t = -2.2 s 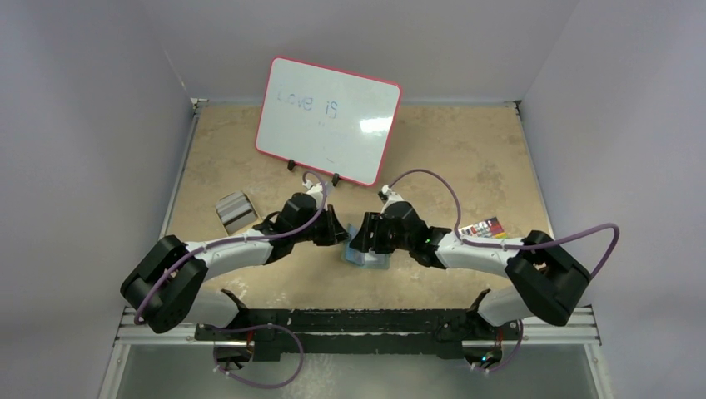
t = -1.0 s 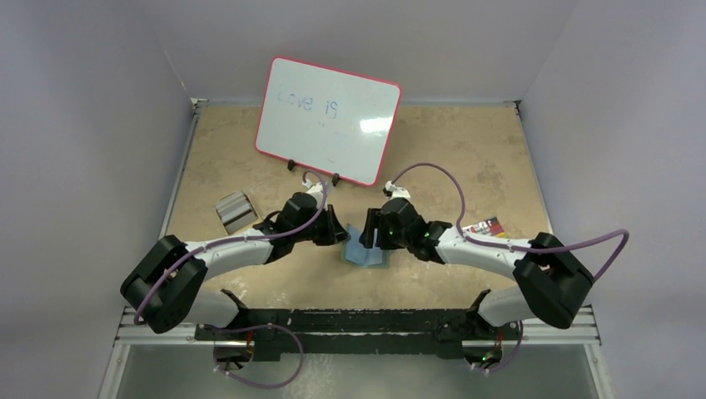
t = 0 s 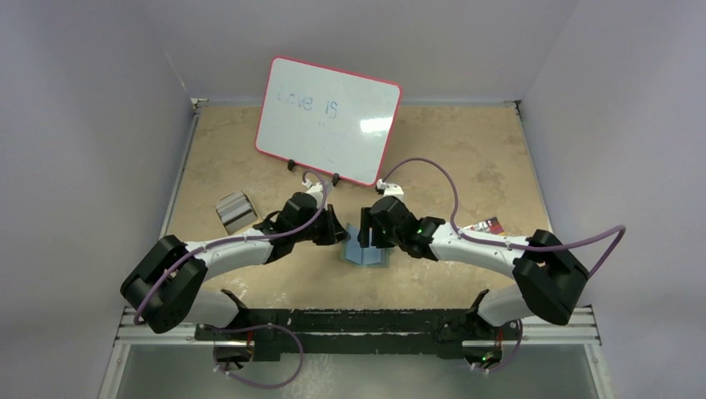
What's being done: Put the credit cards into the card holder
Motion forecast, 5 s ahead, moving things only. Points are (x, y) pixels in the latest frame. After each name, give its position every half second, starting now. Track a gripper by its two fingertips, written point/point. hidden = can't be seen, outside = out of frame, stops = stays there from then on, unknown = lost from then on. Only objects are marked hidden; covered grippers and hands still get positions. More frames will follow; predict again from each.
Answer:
robot's left gripper: (348, 235)/(349, 235) (345, 236)/(346, 236) (344, 238)/(345, 238) (335, 231)/(343, 231) (296, 209)/(310, 209) (244, 189)/(267, 198) (225, 207)/(244, 220) (228, 199)/(246, 213) (230, 200)/(242, 210) (235, 204)/(238, 207) (239, 202)/(240, 203)

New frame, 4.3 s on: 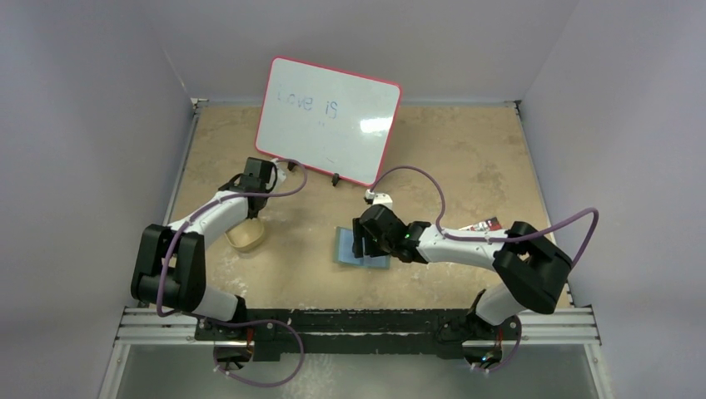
grey card with black stripe: hidden hidden hidden (314, 195) (340, 223) (354, 244) (357, 251) stops
robot's left gripper: (234, 203)/(239, 208) (239, 204)/(240, 205) (240, 194)/(241, 195) (288, 174)/(289, 174) (337, 212)/(337, 212) (348, 234)/(348, 234) (350, 244)/(351, 244) stops
robot's right gripper: (354, 248)/(374, 245) (354, 249)/(373, 246) (349, 251)/(368, 248) (354, 249)/(368, 247) (369, 229)/(379, 228) (374, 238)/(380, 238) (381, 242)/(386, 242) stops

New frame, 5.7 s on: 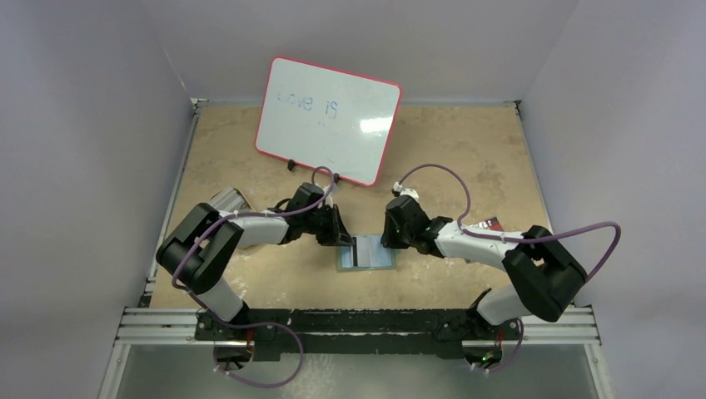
grey card with black stripe: (362, 251) (364, 251) (365, 251) (367, 251) (369, 251) (371, 250) (375, 250) (380, 250) stops
robot's left gripper: (353, 243)/(354, 243) (357, 245)/(357, 245) (356, 241)/(357, 241) (361, 240)/(361, 240) (356, 236)/(363, 234) (359, 240)/(367, 238) (363, 243)/(371, 241) (371, 245)/(379, 242) (372, 243)/(380, 241) (345, 215)/(365, 217) (281, 194)/(302, 202)
robot's right gripper: (382, 240)/(386, 240) (382, 240)/(386, 240) (382, 240)/(386, 240) (381, 240)/(386, 240) (383, 241)/(395, 241) (387, 247)/(399, 248) (388, 250)/(398, 250) (389, 249)/(396, 250) (392, 248)/(398, 248) (397, 247)/(404, 248) (388, 230)/(406, 231)

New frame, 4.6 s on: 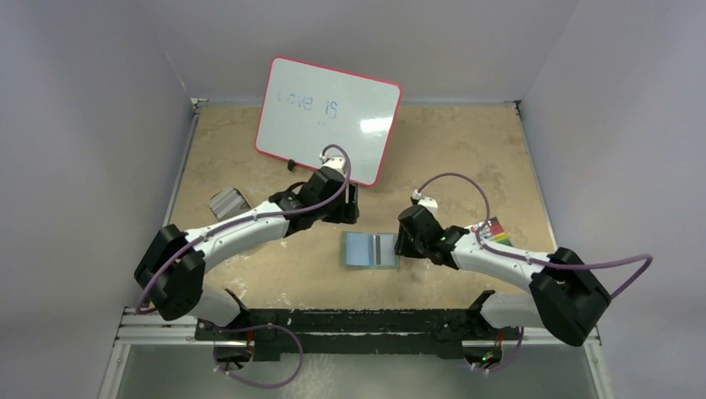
grey credit card: (233, 207) hidden hidden (232, 217) (231, 216) (231, 216) (231, 216) (238, 212) (258, 202) (278, 192) hidden
robot's left gripper: (337, 211)/(358, 214) (274, 194)/(295, 203) (230, 197)/(251, 205) (222, 202)/(242, 209) (224, 202)/(234, 206) (225, 200)/(233, 204) (230, 202)/(232, 203) (233, 196)/(234, 196) (262, 179)/(264, 180) (282, 187)/(283, 187) (230, 201)/(231, 202)
robot's right gripper: (396, 247)/(406, 248) (388, 229)/(405, 230) (386, 221)/(403, 220) (385, 217)/(402, 216) (390, 213)/(406, 211) (390, 214)/(406, 213) (390, 215)/(406, 214) (389, 216)/(405, 214) (375, 214)/(389, 211) (356, 205)/(367, 202) (361, 215)/(372, 211)

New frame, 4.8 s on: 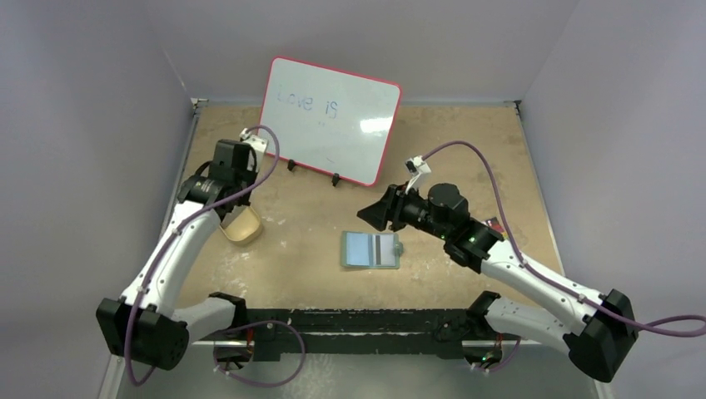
robot's left gripper: (237, 192)/(239, 193) (229, 209)/(230, 210) (236, 206)/(237, 207) (237, 201)/(238, 202) (234, 202)/(235, 203) (230, 201)/(232, 204) (229, 201)/(234, 206) (228, 200)/(237, 209) (223, 193)/(233, 202) stops

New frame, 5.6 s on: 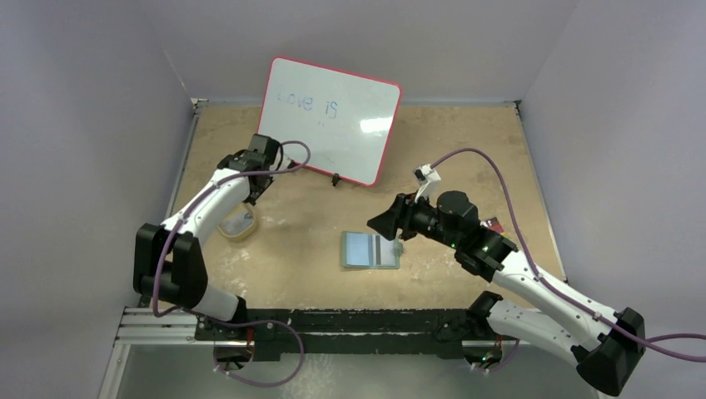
silver patterned credit card: hidden (282, 193) (335, 199) (344, 199) (350, 205) (361, 217) (371, 231) (380, 246) stops
robot's left gripper: (238, 195)/(239, 196) (278, 187)/(279, 187) (327, 192)/(328, 192) (333, 193)/(333, 194) (326, 190)/(334, 196) (313, 209)/(329, 207) (332, 243)/(341, 241) (345, 248)/(347, 247) stops
robot's right gripper: (369, 221)/(382, 217) (369, 216)/(381, 212) (359, 199)/(365, 197) (352, 195)/(358, 192) (353, 197)/(353, 197) (369, 223)/(369, 223) (384, 235)/(384, 235) (384, 242)/(384, 242) stops

